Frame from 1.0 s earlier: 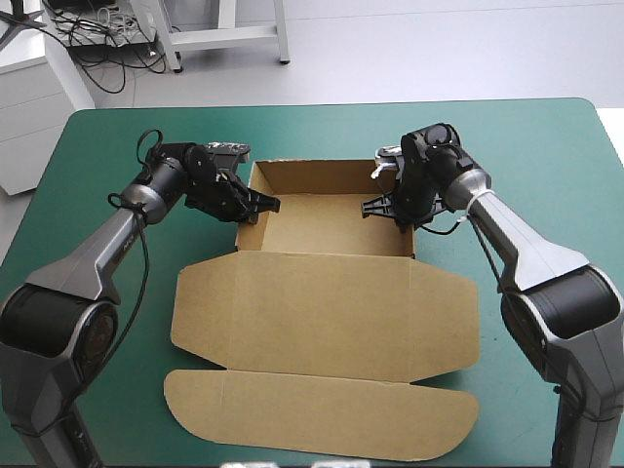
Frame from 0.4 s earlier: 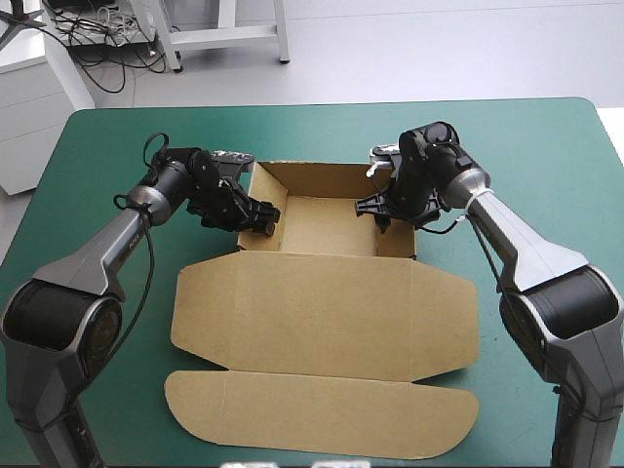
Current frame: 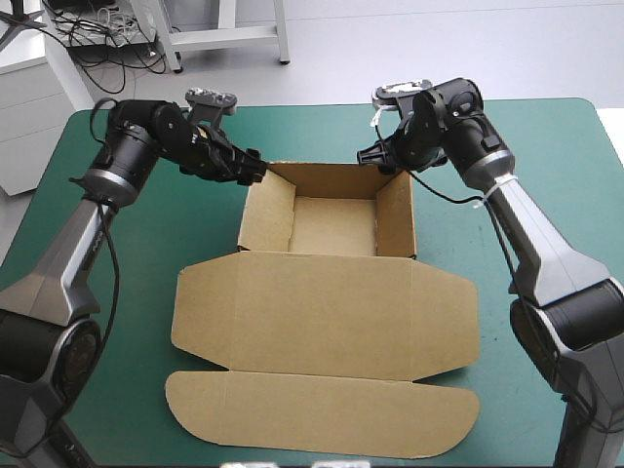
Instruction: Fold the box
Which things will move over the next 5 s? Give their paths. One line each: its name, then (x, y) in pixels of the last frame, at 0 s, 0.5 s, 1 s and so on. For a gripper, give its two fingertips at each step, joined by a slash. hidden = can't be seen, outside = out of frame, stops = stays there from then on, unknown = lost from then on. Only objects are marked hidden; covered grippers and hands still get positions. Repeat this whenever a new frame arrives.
brown cardboard box: (325, 310) (325, 310) (325, 310) (323, 310) (460, 255) (537, 271) (543, 279) stops
left gripper: (253, 183)/(216, 175) (130, 147)/(121, 143) (121, 312)/(115, 309) (133, 366)/(127, 364) stops
right gripper: (385, 174)/(425, 169) (402, 167)/(439, 163) (386, 217)/(423, 214) (395, 230)/(413, 226) (556, 194)/(569, 194) outside outside outside outside (546, 343)/(553, 341) (526, 376)/(533, 374)

